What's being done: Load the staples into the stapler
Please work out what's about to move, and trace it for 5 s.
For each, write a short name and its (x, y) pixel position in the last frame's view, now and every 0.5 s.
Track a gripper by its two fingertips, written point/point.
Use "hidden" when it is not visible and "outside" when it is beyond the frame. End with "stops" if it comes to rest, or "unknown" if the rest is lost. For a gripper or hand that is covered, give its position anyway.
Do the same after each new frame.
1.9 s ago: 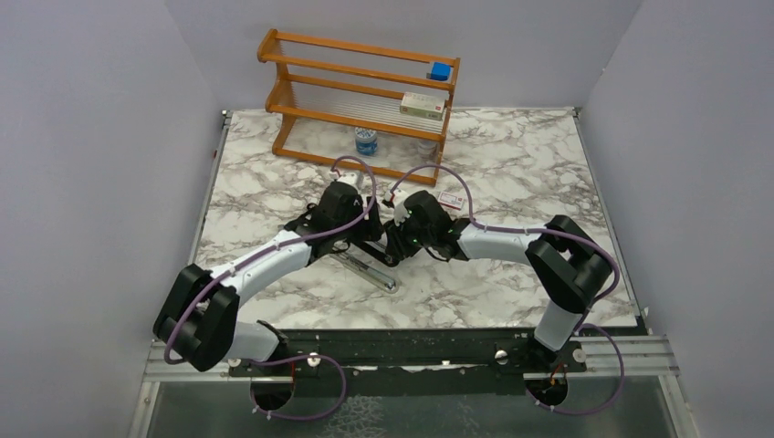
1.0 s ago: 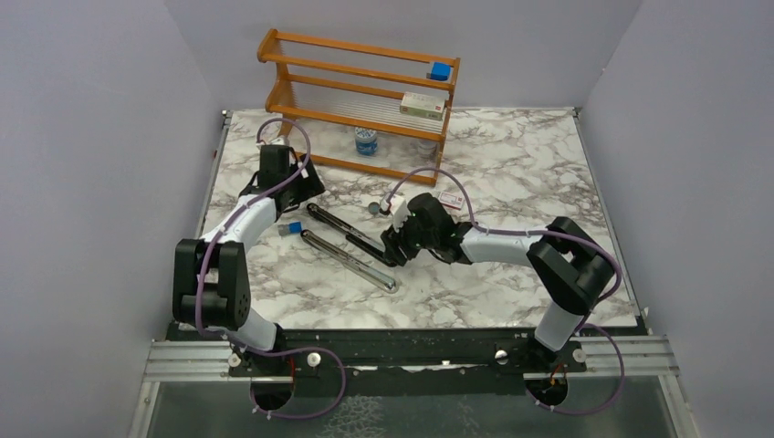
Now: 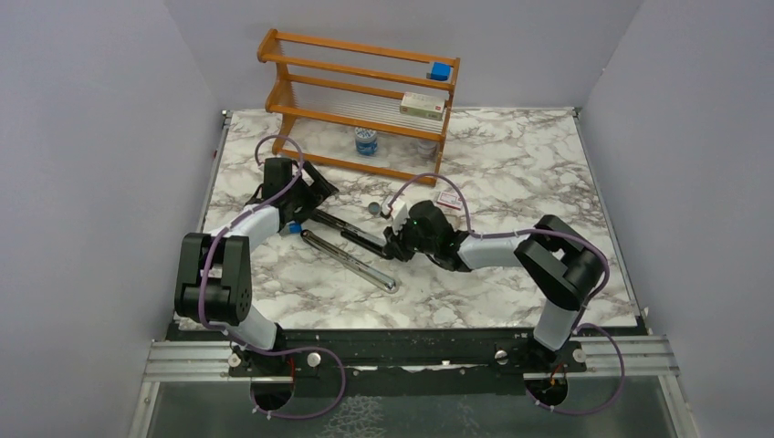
black stapler: (347, 232) (350, 217) (351, 217) (355, 218) (356, 219) (358, 219) stops
robot's left gripper: (317, 209)/(337, 189) (322, 211)/(340, 189) (333, 214)/(346, 191) (341, 202)/(348, 180) (338, 197)/(346, 176) (336, 190)/(347, 175) (340, 178)/(353, 167) (343, 177)/(358, 167) (340, 178)/(357, 168) (331, 191)/(352, 178) (305, 206)/(330, 190)
robot's right gripper: (385, 246)/(388, 243) (382, 233)/(385, 230) (380, 234)/(383, 231) (380, 235)/(383, 232) (379, 234)/(382, 231) (377, 234)/(380, 231) (377, 234)/(380, 231) (376, 233)/(378, 230) (375, 234)/(379, 230) (386, 245)/(397, 234) (386, 279)/(394, 264)

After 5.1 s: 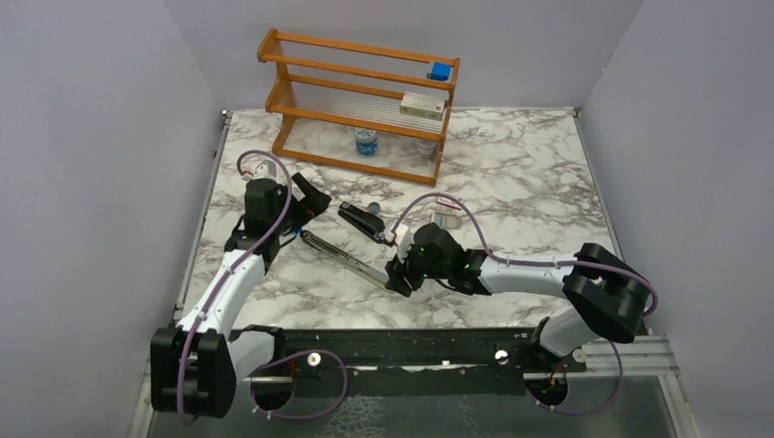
small blue and grey cylinder: (290, 229) hidden (287, 217) (284, 207) (281, 195) (280, 186) (279, 177) (278, 167) stops
robot's left gripper: (305, 213)/(330, 197) (314, 244)/(336, 226) (324, 258)/(339, 238) (327, 242)/(337, 221) (330, 225)/(338, 212) (326, 208)/(345, 201) (319, 215)/(341, 203) (328, 236)/(349, 225) (337, 244)/(356, 237) (324, 238)/(348, 232) (322, 221)/(348, 225)
robot's right gripper: (386, 284)/(394, 269) (383, 280)/(384, 277) (374, 273)/(375, 271) (374, 273)/(375, 270) (372, 270)/(374, 268) (369, 269)/(371, 267) (375, 279)/(384, 265) (373, 267)/(384, 255) (375, 262)/(383, 256) (392, 248)/(401, 240) (393, 253)/(404, 244)

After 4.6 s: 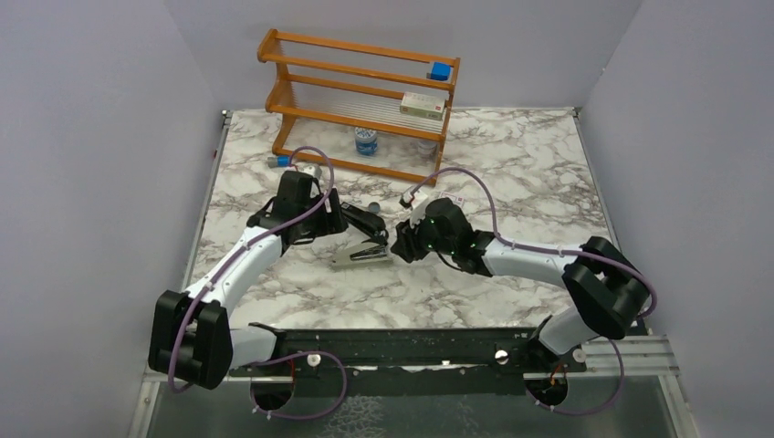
grey metal stapler: (362, 254) (362, 255) (362, 256) (360, 257) (360, 259) (366, 262) (375, 265) (376, 268) (376, 271) (376, 270) (377, 262)
robot's left gripper: (323, 229)/(348, 225) (322, 221)/(348, 225) (322, 219)/(347, 224) (323, 223)/(348, 228) (323, 222)/(349, 228) (340, 237)/(363, 246) (363, 250)/(377, 262) (368, 259)/(380, 266) (376, 265)/(378, 272) (376, 263)/(378, 271) (376, 257)/(379, 266)
robot's right gripper: (391, 249)/(401, 241) (392, 253)/(403, 245) (380, 260)/(385, 250) (384, 270)/(385, 265) (385, 264)/(386, 263) (397, 267)/(397, 266) (400, 266)/(400, 265) (401, 265)/(401, 264) (401, 266)/(401, 264) (401, 267)/(401, 254) (406, 266)/(408, 252)

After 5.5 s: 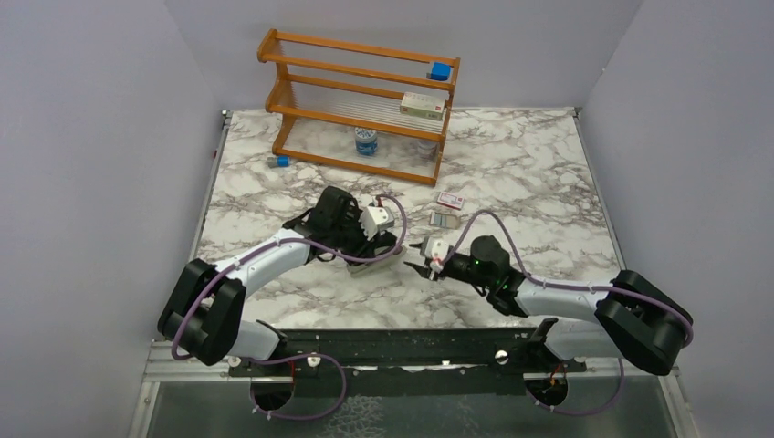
grey metal stapler: (376, 258) (385, 253) (395, 254) (403, 256) (406, 258) (412, 258) (421, 249) (427, 245) stops
robot's left gripper: (372, 250)/(376, 258) (379, 248)/(385, 255) (391, 248)/(398, 254) (399, 250)/(406, 256) (404, 254)/(410, 260) (406, 255)/(412, 260) (416, 247)/(420, 253) (435, 239)/(436, 247) (418, 203)/(426, 231) (326, 176)/(357, 189) (293, 190)/(327, 195)
robot's right gripper: (404, 259)/(409, 243) (415, 232)/(435, 240) (416, 232)/(431, 250) (410, 235)/(425, 250) (409, 239)/(414, 245) (407, 235)/(423, 251) (457, 215)/(480, 235) (498, 210)/(525, 231) (481, 217)/(516, 225) (371, 216)/(394, 190) (356, 228)/(372, 204)

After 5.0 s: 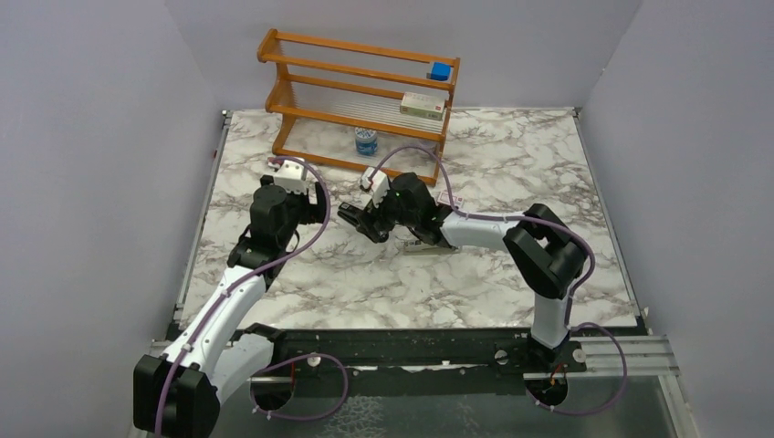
black stapler: (364, 223) (365, 227) (368, 239) (373, 256) (382, 270) (385, 278) (387, 277) (387, 277) (363, 257) (363, 245) (366, 236)
robot's left gripper: (293, 190)/(327, 195) (295, 192)/(328, 199) (317, 208)/(343, 219) (347, 214)/(359, 233) (354, 257)/(357, 281) (359, 263)/(360, 287) (367, 266)/(367, 283) (368, 273)/(368, 282) (346, 256)/(350, 263) (349, 246)/(355, 252) (354, 246)/(360, 249)
robot's right gripper: (357, 228)/(373, 205) (368, 224)/(373, 217) (372, 241)/(375, 233) (377, 246)/(377, 237) (390, 268)/(390, 259) (392, 278)/(394, 259) (401, 273)/(406, 252) (413, 249)/(426, 234) (408, 228)/(425, 220) (386, 204)/(405, 210) (376, 215)/(396, 228)

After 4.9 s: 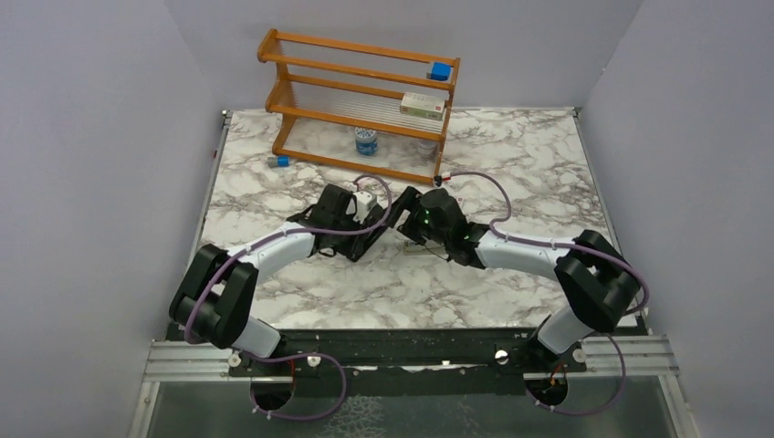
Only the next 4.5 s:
black stapler: (368, 237) (361, 234) (360, 235) (359, 235) (357, 234) (351, 233) (364, 239) stops
robot's left gripper: (354, 246)/(360, 249) (352, 248)/(359, 249) (354, 248)/(360, 248) (355, 249)/(362, 249) (351, 247)/(358, 247) (340, 244)/(347, 245) (352, 243)/(357, 248) (350, 218)/(367, 238) (308, 170)/(345, 178) (259, 196)/(298, 185)
robot's right gripper: (378, 214)/(398, 226) (361, 210)/(382, 224) (354, 220)/(377, 235) (352, 218)/(368, 230) (352, 217)/(370, 228) (380, 201)/(400, 210) (406, 204)/(432, 197) (419, 199)/(451, 188) (460, 187)/(498, 186) (471, 197)/(509, 196)

